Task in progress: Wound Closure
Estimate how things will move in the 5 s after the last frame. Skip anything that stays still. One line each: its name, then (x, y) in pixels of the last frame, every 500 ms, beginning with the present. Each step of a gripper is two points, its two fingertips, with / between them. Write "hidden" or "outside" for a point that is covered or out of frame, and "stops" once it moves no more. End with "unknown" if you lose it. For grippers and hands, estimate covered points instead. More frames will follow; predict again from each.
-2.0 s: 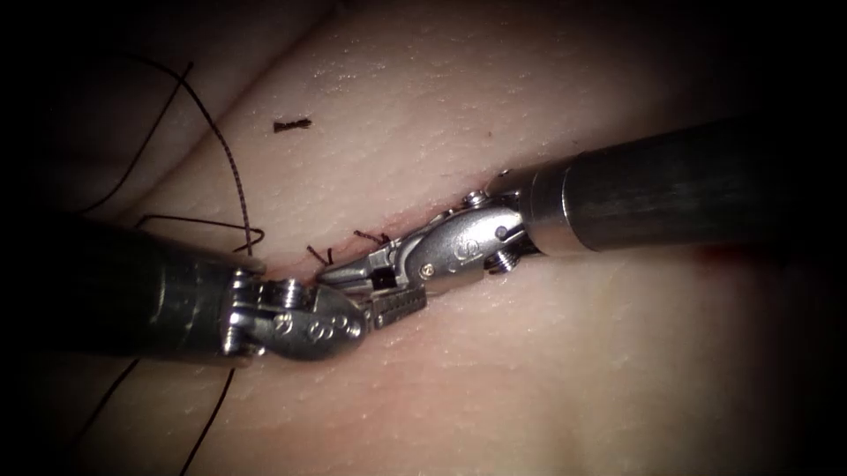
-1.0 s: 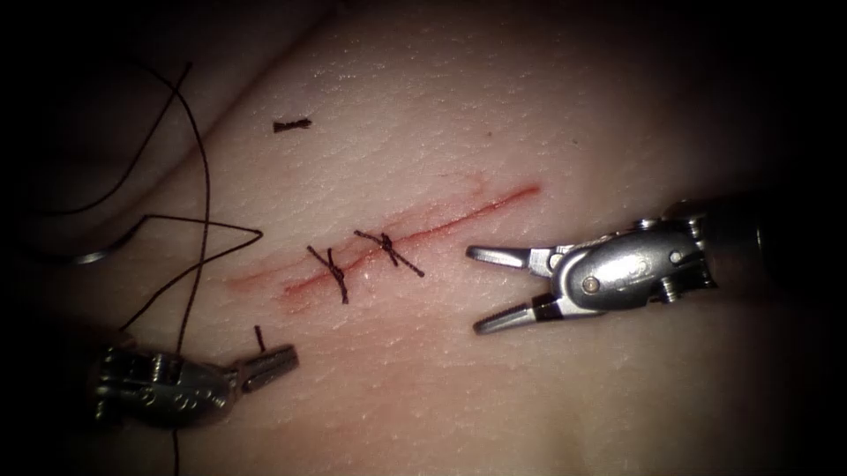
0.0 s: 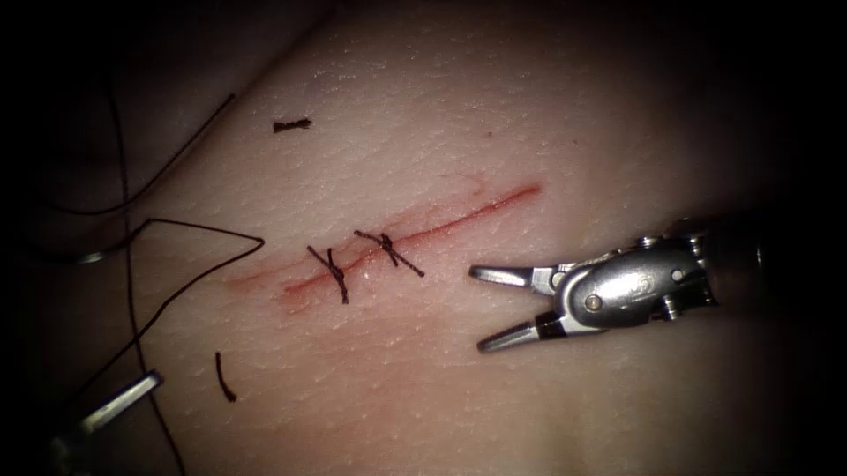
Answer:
curved suture needle: (90, 253) (90, 253) (94, 255) (98, 257) (104, 256) (125, 227) (201, 150) (410, 95) (577, 50) hidden (535, 91)
long black suture thread: (151, 259) (153, 259) (153, 261) (153, 262) (154, 262) (172, 248) (266, 220) (420, 223) (540, 202) (537, 116) (559, 147)
left gripper: (152, 374)/(160, 381) (38, 304)/(42, 309) (60, 281)/(65, 295) (82, 257)/(88, 280) (98, 241)/(104, 269) (103, 239)/(107, 260) (177, 173)/(184, 194) (382, 117)/(391, 141) (545, 73)/(557, 98) outside (511, 103)/(522, 125)
right gripper: (470, 272)/(478, 348) (471, 284)/(482, 360) (484, 288)/(494, 364) (498, 291)/(505, 368) (509, 295)/(516, 373) (523, 301)/(529, 367) (583, 300)/(581, 323) (643, 267)/(637, 334) (688, 244)/(677, 345) (663, 263)/(652, 353) (615, 276)/(608, 321)

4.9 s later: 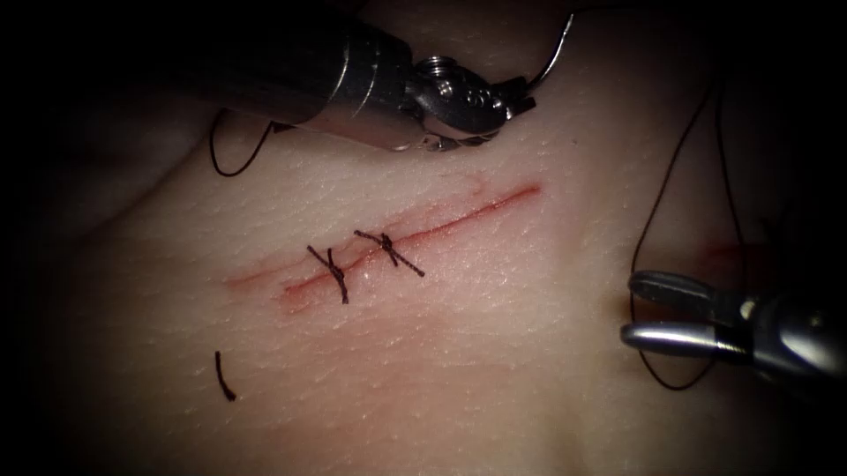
curved suture needle: (548, 69) (486, 181) (488, 198) (490, 215) (488, 224) (485, 233) (485, 248) (484, 262) (466, 267) (447, 272) (429, 276)
long black suture thread: (557, 143) (565, 161) (565, 172) (564, 183) (562, 188) (561, 185) (562, 180) (562, 176) (558, 174) (553, 173) (530, 138)
left gripper: (523, 81)/(533, 103) (466, 192)/(476, 214) (468, 209)/(480, 231) (469, 227)/(483, 248) (463, 232)/(479, 255) (458, 223)/(474, 263) (455, 210)/(471, 276) (453, 197)/(468, 288) (458, 229)/(469, 288) (464, 261)/(470, 287) (458, 272)/(461, 284)
right gripper: (630, 282)/(622, 335) (555, 254)/(551, 267) (535, 217)/(518, 240) (515, 181)/(485, 212) (487, 171)/(469, 192) (480, 175)/(475, 193) (490, 179)/(489, 203) (500, 182)/(503, 213) (484, 186)/(486, 217) (467, 189)/(470, 221) (457, 181)/(455, 227)

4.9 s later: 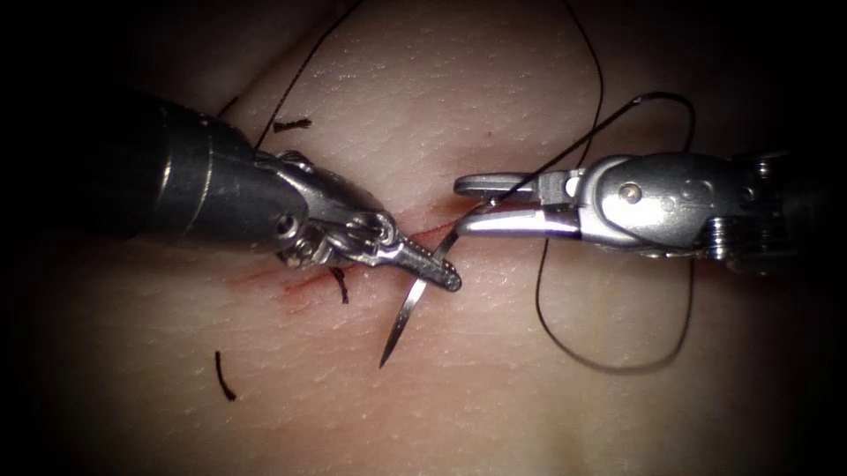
curved suture needle: (426, 276) (435, 275) (444, 274) (461, 270) (479, 266) (509, 250) (523, 206) (474, 168) (453, 165) (431, 166) (426, 171)
long black suture thread: (532, 147) (525, 115) (518, 84) (507, 80) (496, 78) (487, 76) (489, 79) (499, 88) (489, 96) (482, 97) (479, 98)
left gripper: (455, 274)/(458, 286) (467, 268)/(470, 281) (480, 262)/(482, 277) (479, 238)/(492, 288) (478, 213)/(501, 301) (454, 210)/(482, 318) (426, 244)/(450, 327) (466, 256)/(487, 307) (468, 253)/(487, 297) (465, 253)/(482, 293) (458, 264)/(475, 303)
right gripper: (454, 185)/(455, 226) (465, 168)/(456, 231) (477, 152)/(457, 235) (476, 163)/(461, 228) (475, 176)/(466, 220) (487, 172)/(485, 202) (491, 130)/(493, 160) (439, 100)/(441, 128) (417, 111)/(420, 137) (394, 119)/(397, 144) (387, 127)/(390, 152)

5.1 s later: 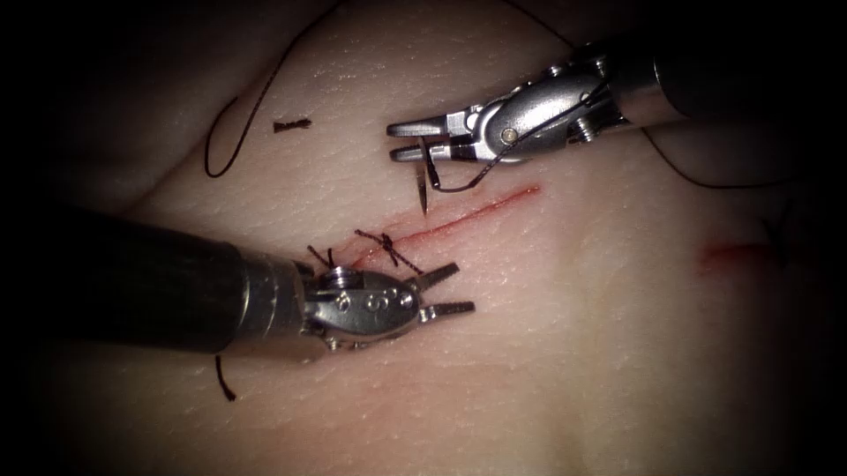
curved suture needle: (426, 173) (430, 174) (432, 179) (431, 202) (429, 224) (428, 244) (438, 255) (441, 258) (447, 240) (449, 216) (442, 206)
long black suture thread: (479, 99) (480, 99) (479, 102) (474, 114) (469, 126) (464, 138) (469, 140) (470, 139) (470, 132) (470, 122) (466, 116)
left gripper: (457, 267)/(474, 307) (455, 268)/(473, 307) (452, 268)/(470, 308) (440, 268)/(457, 307) (429, 269)/(446, 309) (420, 274)/(436, 315) (422, 274)/(438, 315) (423, 275)/(440, 316) (441, 267)/(459, 308) (451, 262)/(470, 300) (450, 272)/(466, 307)
right gripper: (386, 130)/(389, 155) (392, 130)/(394, 155) (395, 135)/(398, 160) (393, 160)/(397, 184) (392, 183)/(395, 207) (392, 205)/(395, 227) (401, 215)/(405, 237) (406, 220)/(408, 241) (412, 204)/(413, 226) (414, 180)/(417, 204) (409, 172)/(412, 196)

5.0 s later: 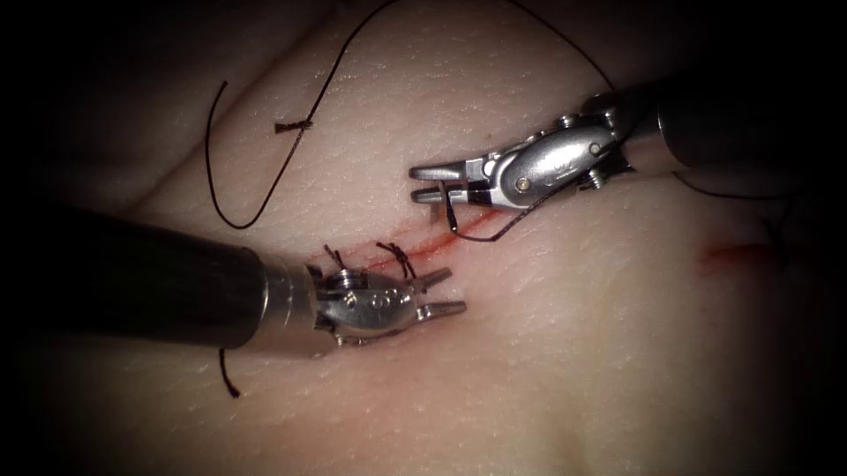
curved suture needle: (442, 206) (428, 195) (417, 185) (418, 188) (415, 196) (420, 212) (435, 252) (441, 266) (436, 250) (436, 249) (440, 258)
long black suture thread: (466, 116) (453, 93) (438, 73) (413, 68) (406, 68) (404, 71) (415, 81) (420, 85) (417, 83) (418, 84) (423, 88)
left gripper: (450, 272)/(466, 307) (445, 278)/(460, 311) (440, 282)/(455, 315) (438, 284)/(452, 318) (435, 288)/(450, 322) (437, 292)/(452, 324) (436, 294)/(453, 324) (433, 293)/(449, 322) (430, 290)/(444, 321) stops
right gripper: (409, 172)/(412, 196) (393, 159)/(395, 182) (380, 146)/(383, 170) (382, 143)/(383, 162) (378, 156)/(377, 172) (377, 172)/(377, 188) (389, 215)/(391, 232) (395, 224)/(400, 250) (395, 195)/(403, 237) (399, 189)/(407, 231) (408, 199)/(412, 229)

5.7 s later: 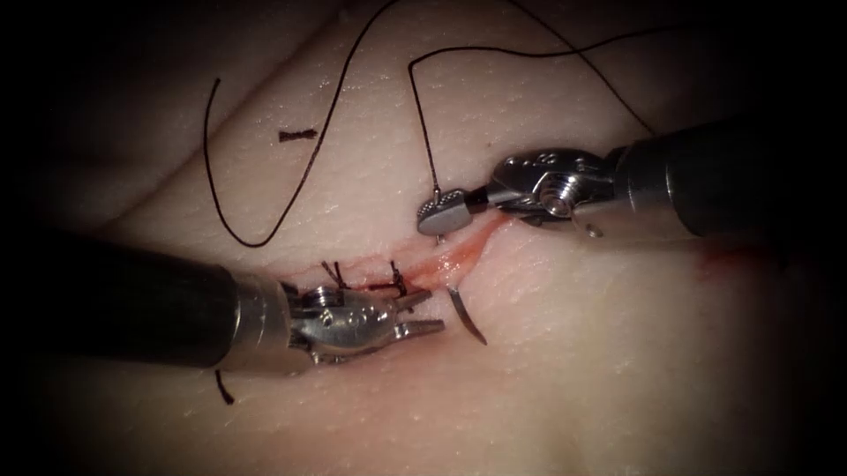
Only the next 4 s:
curved suture needle: (446, 271) (442, 249) (441, 244) (442, 239) (453, 260) (468, 301) (475, 294) (480, 276) (484, 260)
long black suture thread: (429, 93) (420, 88) (418, 86) (422, 86) (429, 93) (443, 102) (420, 106) (386, 110) (360, 112)
left gripper: (430, 294)/(443, 325) (451, 298)/(463, 344) (457, 268)/(470, 326) (481, 260)/(490, 288) (493, 275)/(500, 296) (515, 320)/(523, 344) (525, 326)/(531, 351) (531, 320)/(535, 346) (536, 316)/(539, 342)
right gripper: (420, 212)/(420, 227) (438, 183)/(443, 222) (451, 178)/(457, 223) (467, 175)/(475, 220) (491, 178)/(500, 222) (508, 200)/(513, 232) (509, 208)/(516, 236) (507, 212)/(517, 239) (506, 216)/(517, 241)

